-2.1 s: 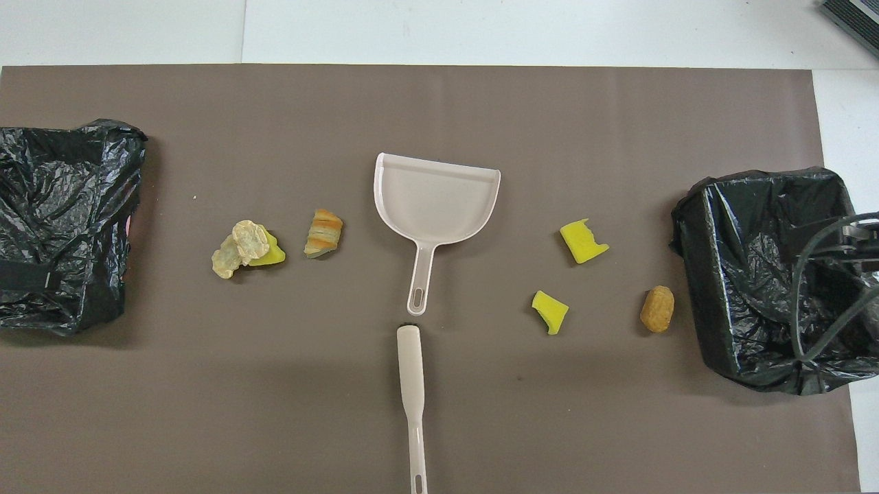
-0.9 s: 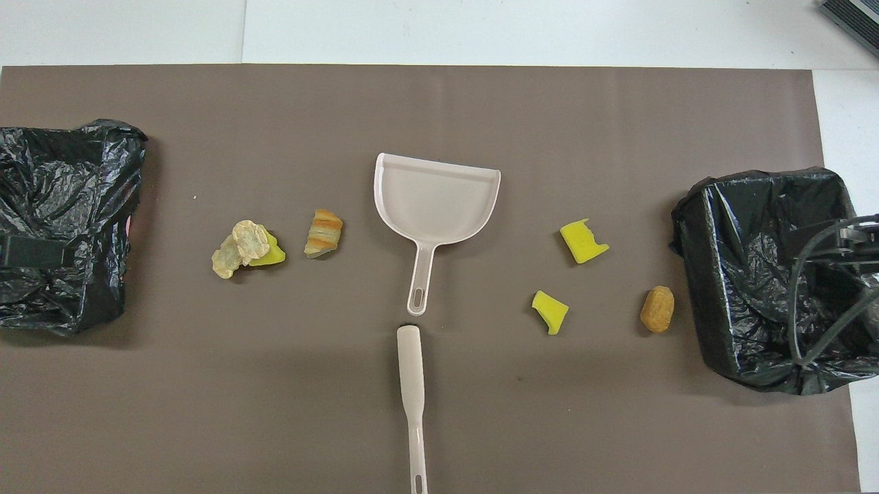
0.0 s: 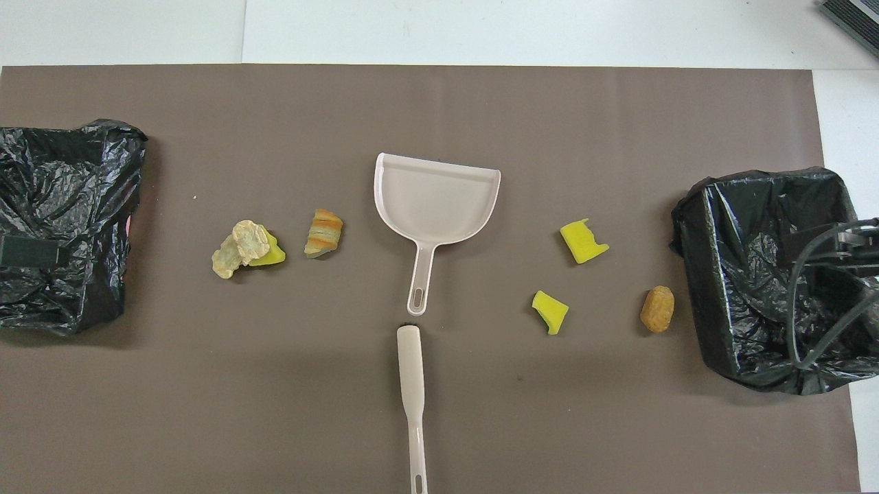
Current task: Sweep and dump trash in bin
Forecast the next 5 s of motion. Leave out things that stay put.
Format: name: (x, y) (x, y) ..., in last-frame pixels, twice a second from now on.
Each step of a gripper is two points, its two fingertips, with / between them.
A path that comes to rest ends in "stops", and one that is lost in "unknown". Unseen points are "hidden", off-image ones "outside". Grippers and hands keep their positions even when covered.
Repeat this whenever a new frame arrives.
beige hand brush: (413, 410) (413, 410) (413, 410) (413, 410) (413, 410) (413, 410) (413, 410) (413, 410) (413, 410) (408, 406) (369, 381)
robot's left gripper: (59, 256)/outside (59, 256)/outside (59, 256)/outside (106, 277)/(29, 268) (243, 360)/(167, 355) (383, 401)/(320, 403) (447, 438)/(394, 443) (451, 449)/(398, 454) (445, 443)/(394, 449) (425, 445)/(411, 447) (388, 409)/(373, 411)
robot's right gripper: (867, 268)/(788, 259) (867, 268)/(787, 260) (867, 270)/(788, 261) (866, 272)/(787, 263) (864, 275)/(785, 267) (862, 279)/(783, 271) (861, 284)/(782, 276) (860, 284)/(781, 276) (860, 285)/(781, 276) (860, 285)/(781, 276) (850, 282)/(773, 274)

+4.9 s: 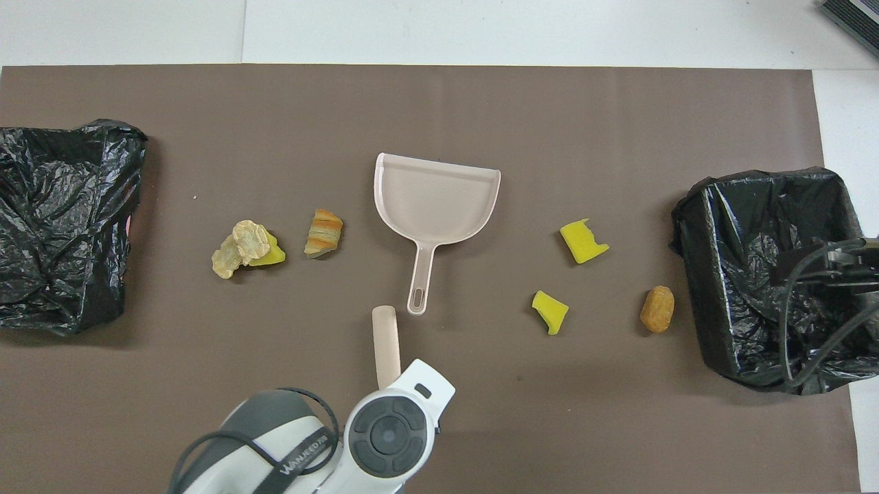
beige dustpan: (434, 214) (434, 214) (434, 214) (434, 214) (434, 214) (434, 214) (422, 215) (427, 200) (433, 223) (444, 241) (435, 254)
beige hand brush: (391, 395) (298, 334) (205, 288) (162, 281) (162, 288) (163, 290) (163, 290) (163, 289) (162, 287) (188, 285) (225, 280)
robot's left gripper: (403, 427)/(388, 429) (309, 366)/(292, 369) (208, 322)/(193, 325) (163, 320)/(148, 323) (171, 330)/(156, 333) (171, 330)/(156, 333) (171, 330)/(156, 333) (171, 330)/(156, 332) (176, 325)/(161, 329) (197, 319)/(183, 323) (241, 311)/(227, 315)
robot's right gripper: (858, 285)/(780, 277) (755, 264)/(683, 255) (595, 251)/(533, 238) (484, 255)/(429, 242) (455, 266)/(406, 256) (444, 269)/(412, 265) (433, 277)/(416, 278) (460, 259)/(443, 264) (498, 263)/(486, 276) (519, 254)/(513, 270) (511, 252)/(509, 269)

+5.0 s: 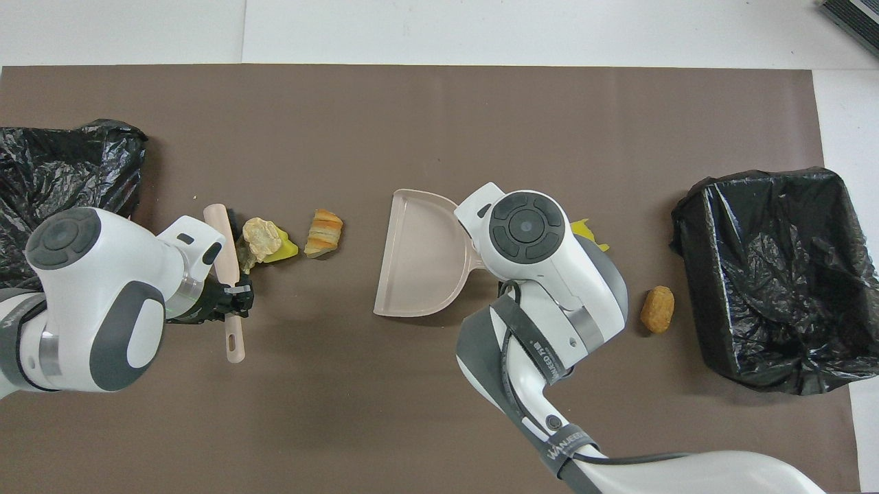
beige dustpan: (434, 255) (427, 259) (421, 261) (420, 261) (419, 252) (456, 226) (553, 202) (650, 204) (785, 237) (852, 272) (867, 286)
beige hand brush: (227, 280) (292, 281) (358, 303) (351, 298) (295, 280) (274, 297) (303, 320) (372, 359) (407, 380) (413, 396) (412, 395)
orange-striped bread piece: (324, 233) (359, 223) (387, 216) (389, 215) (386, 208) (422, 181) (512, 157) (600, 156) (727, 186) (786, 226) (784, 240)
pale oval pastry piece: (261, 237) (329, 233) (394, 246) (401, 247) (399, 241) (440, 212) (537, 186) (631, 186) (760, 216) (795, 253) (750, 261)
pale croissant piece: (244, 254) (312, 251) (376, 268) (379, 273) (374, 266) (412, 239) (507, 219) (601, 221) (733, 251) (775, 285) (746, 297)
yellow sponge piece: (279, 247) (343, 244) (408, 249) (416, 249) (414, 243) (454, 215) (544, 195) (636, 196) (765, 225) (825, 257) (812, 278)
robot's left gripper: (243, 311)/(229, 315) (308, 313)/(294, 316) (372, 338)/(358, 339) (365, 336)/(349, 337) (308, 320)/(291, 323) (282, 339)/(265, 342) (309, 358)/(292, 359) (385, 395)/(370, 396) (423, 417)/(408, 418) (428, 428)/(413, 429) (436, 426)/(399, 429)
robot's right gripper: (511, 252)/(509, 269) (503, 254)/(502, 271) (496, 255)/(494, 273) (496, 255)/(495, 273) (495, 249)/(493, 266) (543, 218)/(542, 235) (636, 192)/(637, 210) (753, 181)/(756, 202) outside outside outside

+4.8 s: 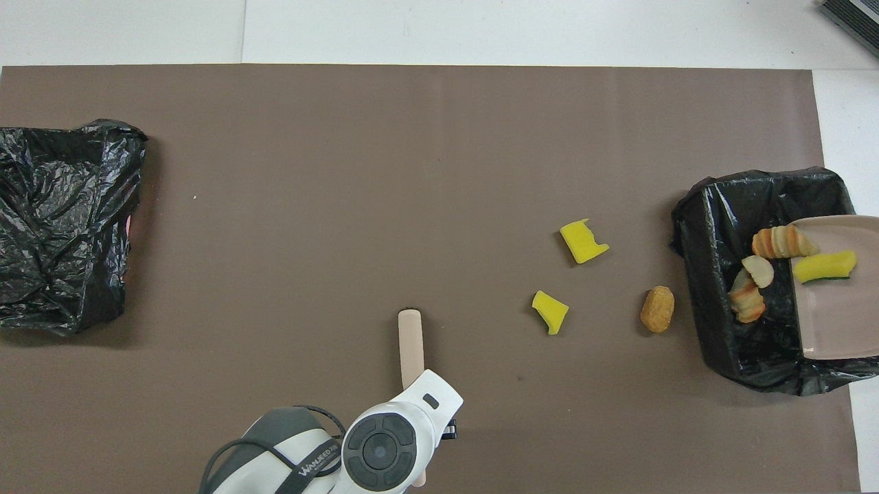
beige dustpan: (862, 285) (873, 288) (838, 256) (771, 215) (664, 172) (586, 160) (491, 177) (432, 182) stops
pale oval pastry piece: (758, 270) (737, 245) (736, 243) (736, 243) (736, 243) hidden (736, 243) stops
yellow sponge piece: (824, 266) (794, 297) (797, 295) (801, 292) hidden hidden (801, 292) stops
robot's left gripper: (429, 427)/(408, 429) (434, 411)/(382, 418) (335, 335)/(278, 351) (226, 321)/(164, 328) (132, 310)/(59, 312) (123, 271)/(51, 275) (117, 265)/(46, 269) (116, 256)/(45, 261) (116, 254)/(45, 259) (126, 257)/(55, 261) (129, 260)/(60, 264)
robot's right gripper: outside outside outside outside (743, 223)/(726, 238) (628, 228)/(608, 235) (500, 241)/(482, 242) (433, 238)/(414, 237) (452, 248)/(397, 246) (461, 338)/(403, 338) (460, 403)/(403, 401)

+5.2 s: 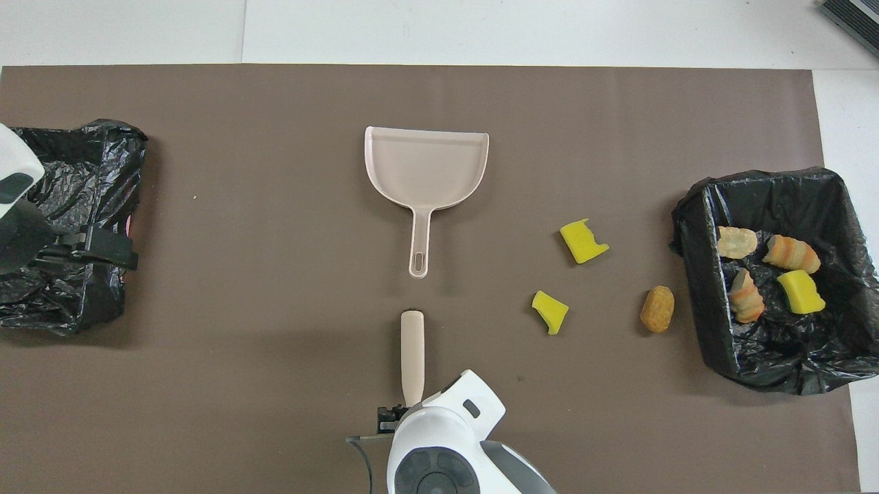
beige hand brush: (412, 395) (412, 395) (412, 395) (414, 395) (426, 392) (487, 368) (590, 340) (668, 349) (696, 352) (674, 342) (639, 329)
brown nugget: (658, 309) (658, 309) (658, 309) (658, 309) (658, 309) (658, 309) hidden (658, 309) (669, 310) (657, 311) (630, 309)
robot's left gripper: (130, 261)/(60, 265) (130, 263)/(61, 266) (131, 264)/(62, 267) (131, 264)/(62, 267) (131, 264)/(62, 267) (186, 244)/(117, 240) (320, 205)/(257, 202) (420, 209)/(365, 210) (450, 245)/(400, 243) (443, 247)/(399, 244) (420, 245)/(403, 243)
robot's right gripper: (459, 410)/(405, 409) (444, 428)/(399, 428) (441, 428)/(405, 427) (434, 427)/(413, 427) (430, 426)/(415, 426) (494, 406)/(477, 405) (603, 371)/(585, 367) (685, 378)/(667, 375) (717, 386)/(699, 385) (695, 379)/(678, 378) (645, 373)/(628, 374)

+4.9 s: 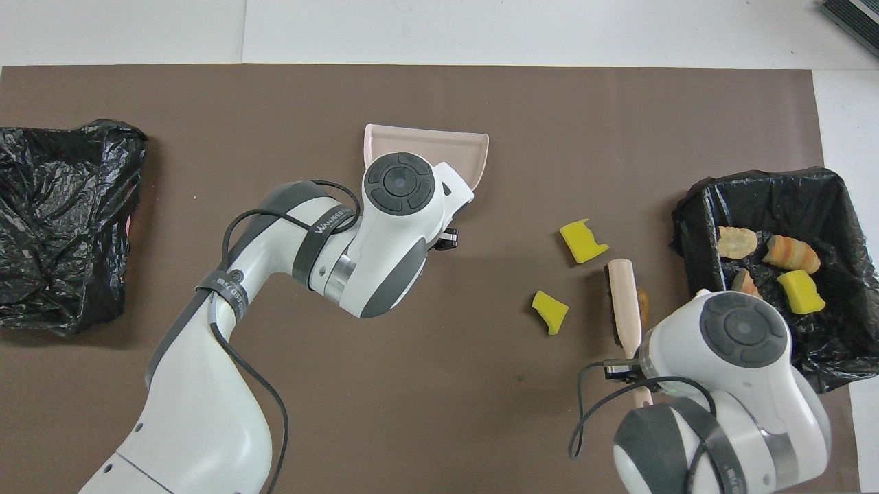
beige dustpan: (424, 181) (385, 189) (334, 250) (318, 299) (356, 305) (373, 304) stops
beige hand brush: (630, 332) (668, 320) (656, 317) (628, 317) (564, 327) (493, 337) (432, 335) (443, 323) (520, 321) (564, 317) (542, 298)
notched yellow-green sponge piece: (582, 242) (582, 242) (582, 242) (571, 240) (525, 238) (483, 246) (445, 252) (440, 247) (478, 246) (507, 247) (502, 244)
small yellow sponge wedge: (549, 312) (549, 312) (549, 312) (547, 312) (507, 313) (439, 308) (385, 298) (365, 292) stops
brown nugget: (635, 309) (616, 309) (615, 309) (599, 311) (538, 327) (475, 340) hidden hidden (492, 358) stops
robot's left gripper: (425, 245)/(408, 243) (351, 256)/(334, 249) (236, 309)/(224, 294) (223, 339)/(219, 322) (283, 338)/(278, 321) (297, 344)/(292, 327) stops
robot's right gripper: (647, 375)/(631, 376) (688, 356)/(671, 357) (692, 356)/(677, 357) (652, 342)/(637, 343) (580, 357)/(566, 360) (515, 368)/(501, 369) (415, 366)/(401, 363) (443, 350)/(428, 347) (540, 353)/(524, 354) (601, 348)/(586, 351) (565, 322)/(551, 325)

